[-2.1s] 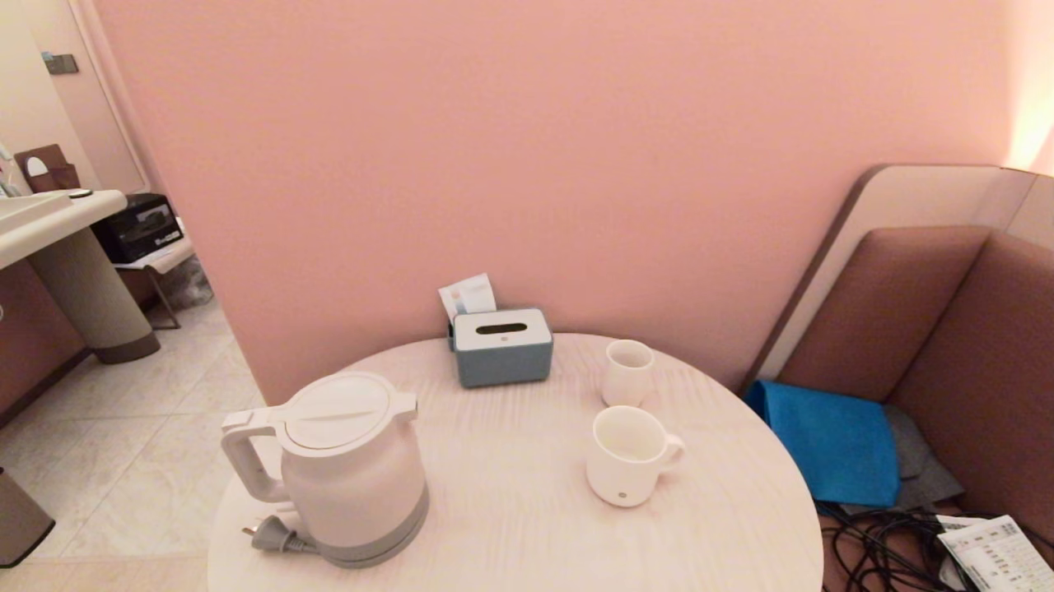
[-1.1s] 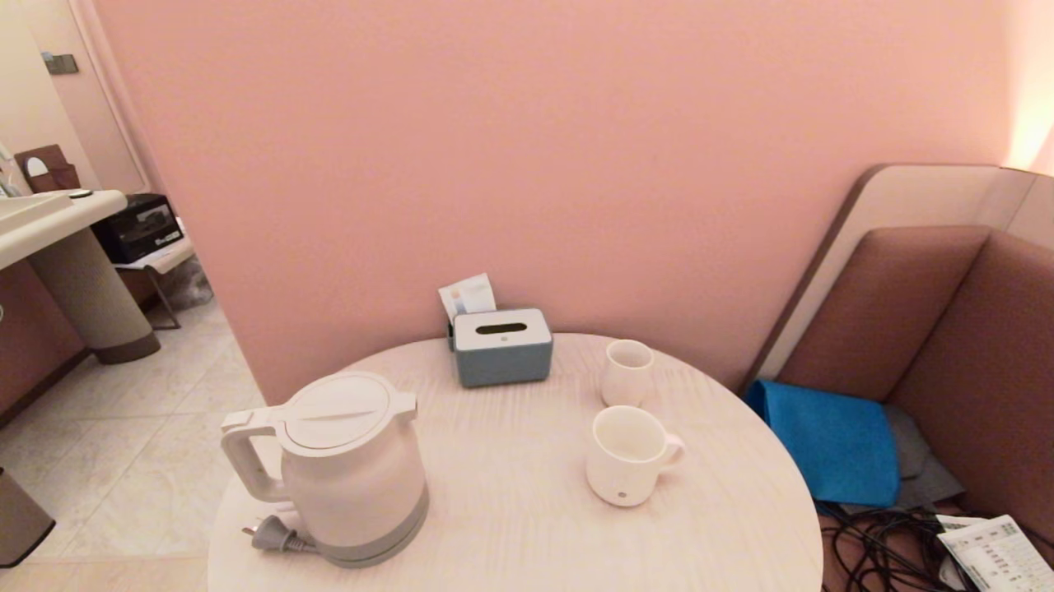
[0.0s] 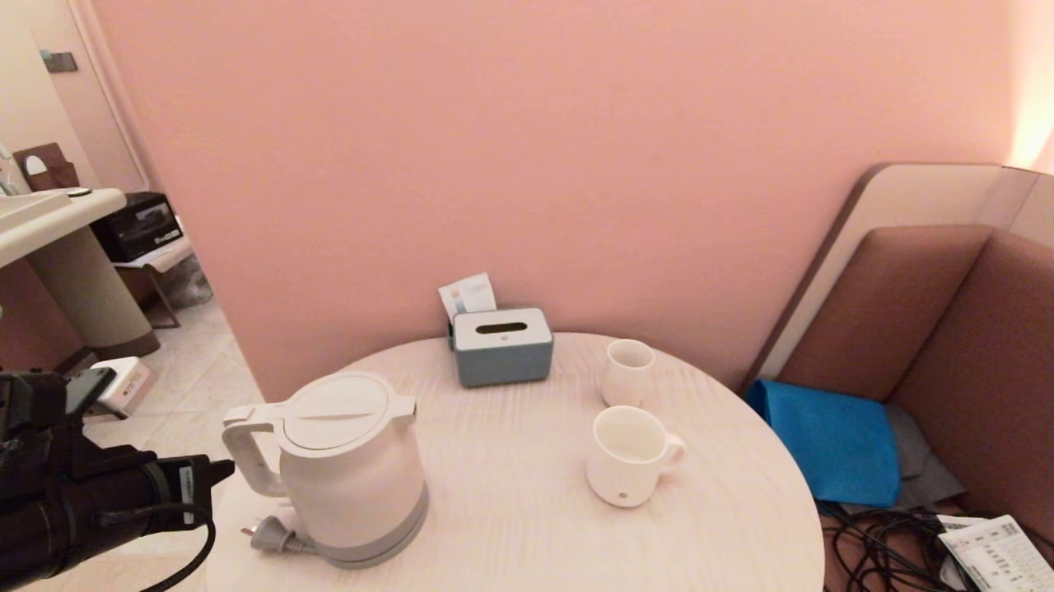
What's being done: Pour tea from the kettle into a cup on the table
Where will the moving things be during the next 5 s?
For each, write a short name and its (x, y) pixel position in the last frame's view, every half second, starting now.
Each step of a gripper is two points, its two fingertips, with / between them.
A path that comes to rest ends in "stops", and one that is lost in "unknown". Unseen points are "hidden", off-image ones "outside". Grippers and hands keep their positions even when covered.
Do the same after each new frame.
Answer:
robot's left gripper: (231, 453)/(235, 452) (208, 466)/(237, 462) (190, 459)/(256, 450) (200, 442)/(275, 431) (214, 436)/(289, 425) (221, 433)/(296, 423) (220, 434)/(296, 423) (235, 431)/(281, 425) (226, 434)/(289, 425) (222, 432)/(293, 423) (249, 430)/(269, 428)

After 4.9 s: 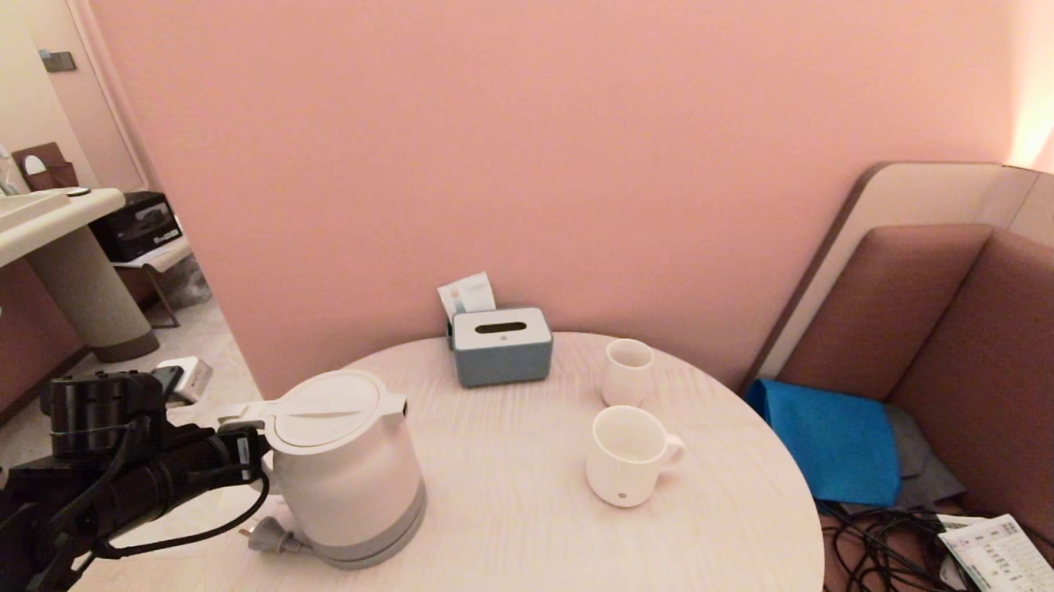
white electric kettle: (336, 464) (329, 457) (341, 433) (378, 400) (415, 368) (447, 351) (476, 353) (507, 368) (516, 375) (517, 381) (520, 383)
robot's left gripper: (244, 431)/(275, 427) (252, 428)/(266, 426) (266, 387)/(280, 386) (281, 351)/(296, 350) (326, 298)/(342, 298) (377, 273)/(393, 275) (399, 277)/(414, 280) (442, 293)/(456, 297) (456, 307)/(470, 312) stops

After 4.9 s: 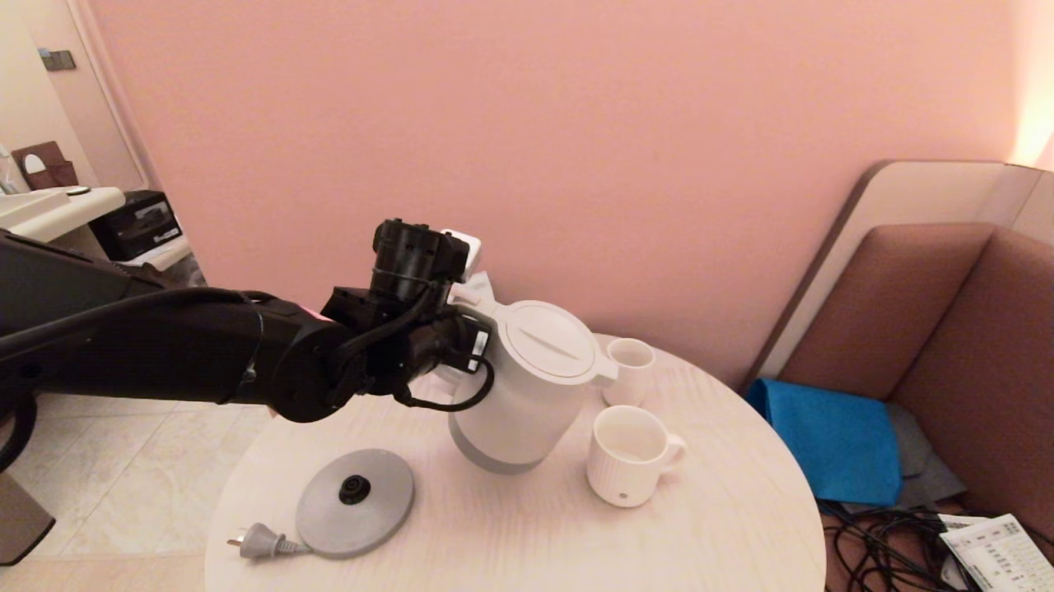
robot's left gripper: (455, 307)/(469, 312) (455, 307)/(470, 312) (456, 307)/(470, 311) (456, 307)/(470, 312) (455, 303)/(469, 308) (458, 305)/(472, 311) (474, 305)/(488, 312) (482, 294)/(495, 302) (490, 285)/(503, 294) (493, 290)/(504, 300) (506, 278)/(516, 289)

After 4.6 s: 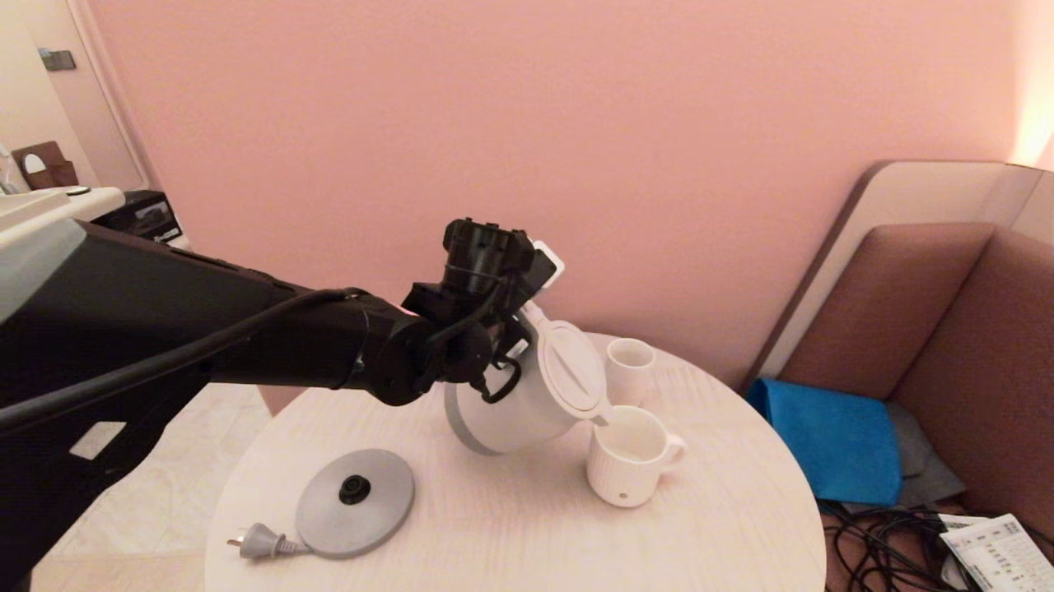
white electric kettle: (524, 381) (531, 376) (539, 370) (546, 365) (549, 364) (551, 366) (552, 367) (552, 362) (553, 365) (555, 376) (536, 379)
robot's left gripper: (494, 289)/(505, 299) (509, 276)/(519, 287) (521, 268)/(530, 279) (526, 267)/(535, 279) (534, 262)/(542, 275) (536, 264)/(544, 277) (536, 263)/(543, 275) (538, 259)/(545, 272) (540, 255)/(547, 268) (529, 278)/(538, 289) (487, 291)/(497, 301)

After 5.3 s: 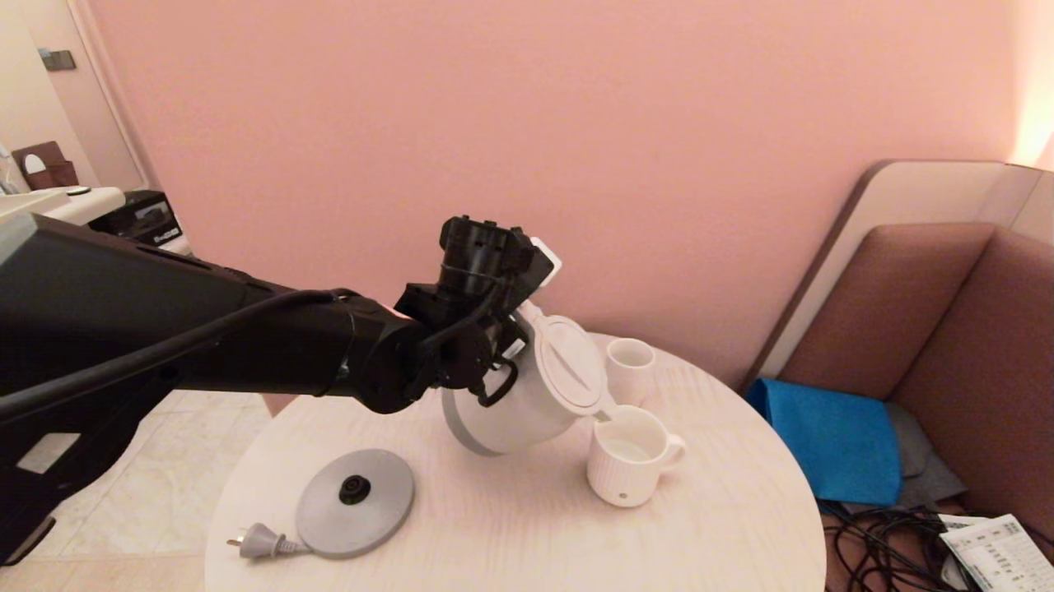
white electric kettle: (522, 380) (521, 337) (471, 335) (395, 376) (370, 401) (347, 425) (329, 445) (323, 455) stops
robot's left gripper: (484, 287)/(495, 297) (451, 269)/(465, 274) (385, 287)/(400, 286) (310, 334)/(326, 332) (257, 383)/(273, 381) (245, 402)/(261, 400) (252, 413)/(267, 410) (241, 427)/(256, 425) (237, 434)/(253, 431) (236, 435)/(252, 432) (214, 438)/(268, 429)

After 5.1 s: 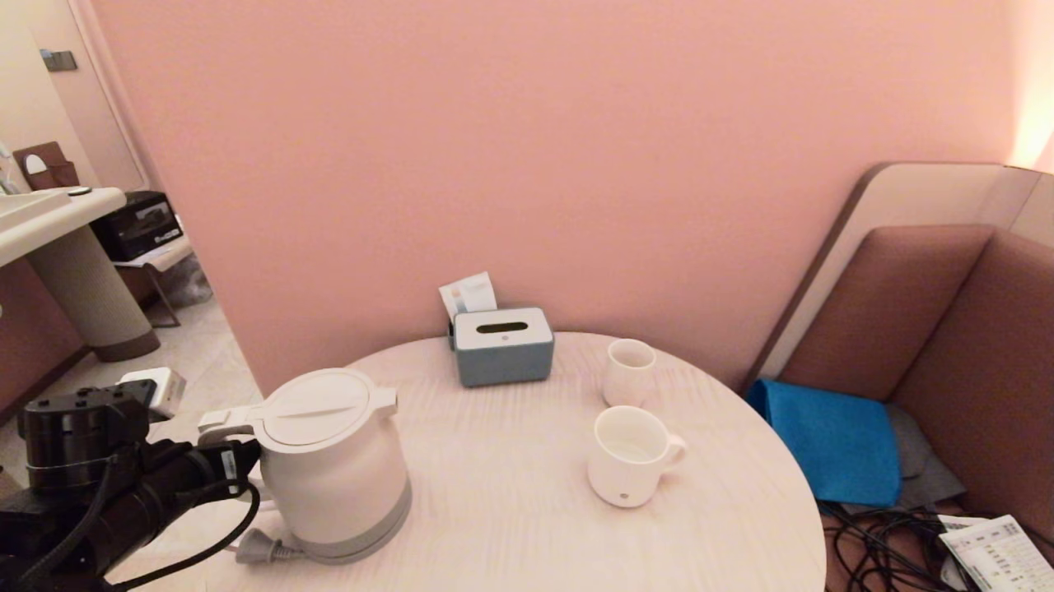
robot's left gripper: (209, 441)/(270, 430) (184, 453)/(264, 440) (154, 465)/(249, 452) (17, 484)/(149, 495) outside/(6, 565) outside outside outside outside outside outside

